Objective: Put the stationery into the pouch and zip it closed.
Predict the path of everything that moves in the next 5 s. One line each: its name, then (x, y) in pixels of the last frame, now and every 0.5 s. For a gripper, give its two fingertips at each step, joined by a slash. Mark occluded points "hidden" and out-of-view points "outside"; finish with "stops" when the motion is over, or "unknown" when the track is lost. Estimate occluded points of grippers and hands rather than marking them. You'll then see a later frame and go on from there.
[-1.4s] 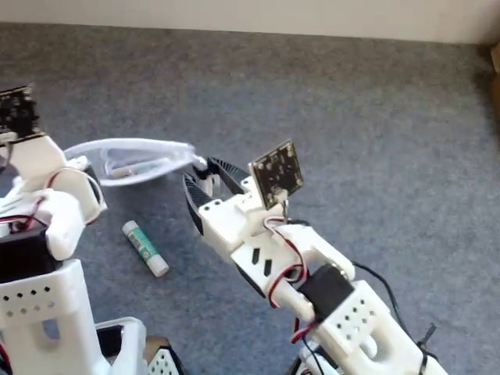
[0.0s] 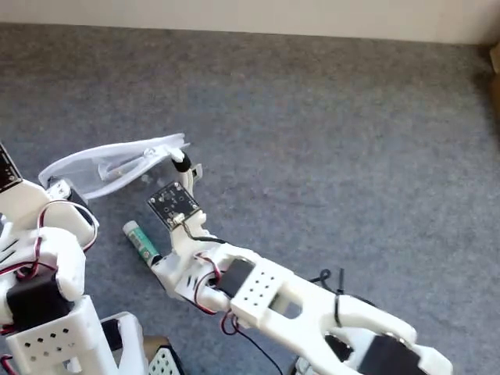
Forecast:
green and white glue stick: (145, 248) (149, 247) (152, 245) (155, 243) (203, 257) (252, 271) (248, 277) (245, 277) hidden hidden hidden
right gripper: (148, 262)/(173, 247) (152, 261)/(173, 246) (155, 259)/(173, 246) (159, 258)/(173, 245) (203, 268)/(216, 256) (248, 279)/(259, 267) (243, 283)/(255, 271) (237, 280)/(250, 269) (234, 273)/(245, 261) (230, 272)/(242, 260) (209, 265)/(223, 251)

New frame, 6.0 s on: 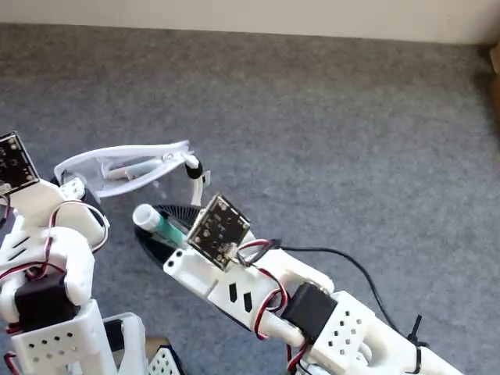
green and white glue stick: (162, 229) (155, 187) (155, 151) (129, 151) (123, 163) (119, 168) stops
right gripper: (135, 227)/(155, 205) (129, 186)/(149, 165) (131, 150)/(150, 129) (110, 147)/(129, 130) (105, 159)/(125, 141) (108, 158)/(129, 136) (118, 165)/(141, 141) (135, 175)/(158, 151) (155, 180)/(179, 158) (176, 186)/(199, 164) (188, 187)/(210, 168)

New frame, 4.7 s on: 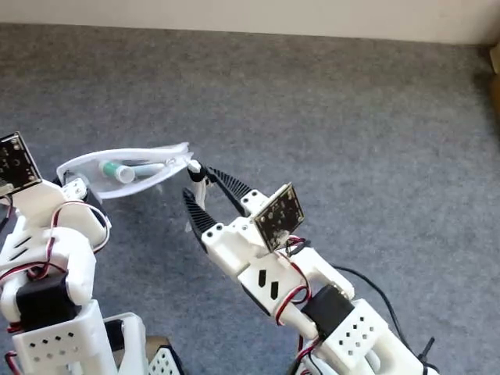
green and white glue stick: (116, 171) (116, 171) (116, 171) (116, 171) (116, 171) (116, 170) (116, 173) (118, 178) (139, 165) (192, 172) (257, 201)
translucent zipper pouch: (123, 170) (123, 170) (123, 170) (123, 170) (123, 170) (122, 168) (124, 173) (132, 181) (154, 180) (191, 183) (231, 193)
left gripper: (73, 182)/(80, 184) (73, 182)/(80, 184) (73, 182)/(80, 184) (73, 182)/(80, 184) (73, 182)/(80, 184) (73, 182)/(79, 184) (73, 182)/(79, 184) (77, 182)/(84, 184) (117, 184)/(124, 186) (155, 180)/(175, 192) (176, 173)/(217, 202)
right gripper: (184, 188)/(207, 167) (187, 187)/(209, 170) (191, 174)/(213, 160) (186, 168)/(208, 153) (183, 170)/(205, 155) (182, 164)/(196, 154) (180, 176)/(193, 165) (179, 213)/(193, 202) (179, 254)/(193, 240) (183, 265)/(198, 250) (190, 262)/(205, 247)

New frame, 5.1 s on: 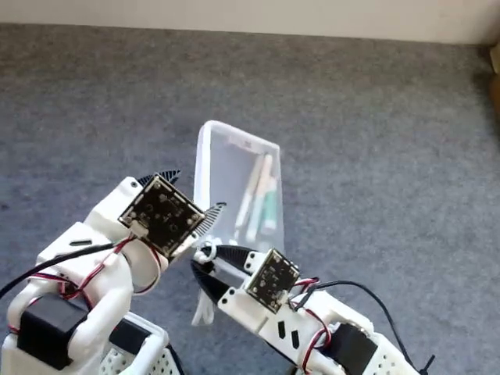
green and white glue stick: (270, 206) (277, 211) (285, 215) (292, 220) (295, 221) (297, 219) (296, 218) (297, 209) (294, 198) (284, 198) hidden
translucent zipper pouch: (239, 195) (248, 206) (257, 216) (266, 224) (270, 226) (272, 227) (273, 227) (274, 221) (273, 213) (264, 215) (256, 211)
left gripper: (180, 171)/(226, 204) (194, 189)/(224, 227) (208, 207)/(223, 250) (227, 231)/(228, 278) (246, 242)/(246, 289) (261, 243)/(261, 288) (270, 244)/(268, 287) (273, 240)/(269, 268) (268, 230)/(266, 243) (249, 226)/(250, 234) (227, 227)/(230, 234)
right gripper: (191, 261)/(206, 247) (212, 272)/(228, 257) (233, 283)/(249, 268) (254, 289)/(270, 274) (262, 288)/(277, 274) (262, 288)/(277, 274) (262, 288)/(277, 274) (263, 287)/(279, 273) (265, 282)/(282, 267) (262, 267)/(278, 255) (249, 228)/(269, 220)

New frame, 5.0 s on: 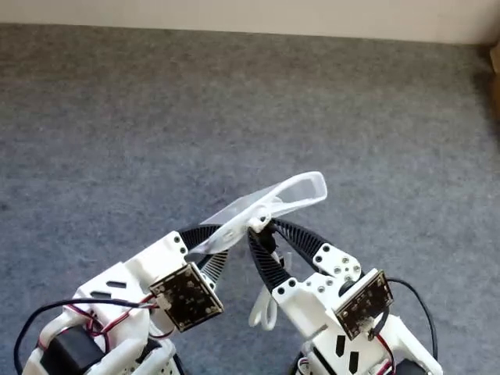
right gripper: (249, 228)/(269, 220) (264, 208)/(283, 201) (270, 202)/(288, 196) (279, 192)/(296, 187) (286, 186)/(304, 181) (299, 180)/(316, 175) (305, 176)/(323, 172) (318, 173)/(333, 170) (340, 169)/(350, 168) (361, 165)/(366, 165) (341, 176)/(350, 173)

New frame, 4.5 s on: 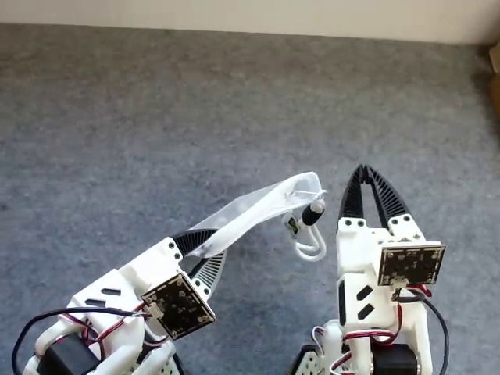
right gripper: (361, 165)/(366, 165) (341, 176)/(350, 173) (320, 186)/(334, 181) (300, 197)/(317, 189) (336, 173)/(345, 171) (350, 176)/(370, 173) (337, 202)/(383, 191) (306, 196)/(345, 179) (335, 171)/(360, 162) (356, 161)/(379, 155) (373, 162)/(411, 159)

